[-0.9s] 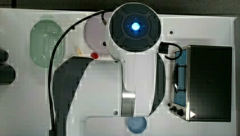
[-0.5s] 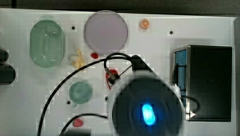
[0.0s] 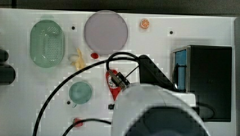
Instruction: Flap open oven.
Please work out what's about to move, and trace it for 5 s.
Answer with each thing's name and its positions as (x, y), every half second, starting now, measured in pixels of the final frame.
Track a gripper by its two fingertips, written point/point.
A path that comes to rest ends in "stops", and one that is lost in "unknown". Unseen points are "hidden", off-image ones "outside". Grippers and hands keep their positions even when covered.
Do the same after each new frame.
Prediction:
blue oven door with black handle: (180, 78) (180, 78) (180, 78) (180, 78) (180, 78) (180, 78) (180, 78) (180, 78) (177, 78) (170, 77) (162, 77)
gripper: (140, 101)/(127, 85) (136, 100)/(130, 92) (150, 92)/(144, 87) (176, 84)/(168, 81) (190, 82)/(183, 80) (187, 83)/(180, 81) (187, 82)/(181, 81) (187, 81)/(181, 81) (180, 79)/(173, 79) (169, 76)/(163, 77) (151, 78)/(146, 79)

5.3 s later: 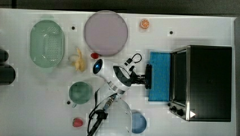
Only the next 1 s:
gripper: (146, 82)/(142, 83) (142, 78)/(138, 77) (127, 68)/(122, 64)

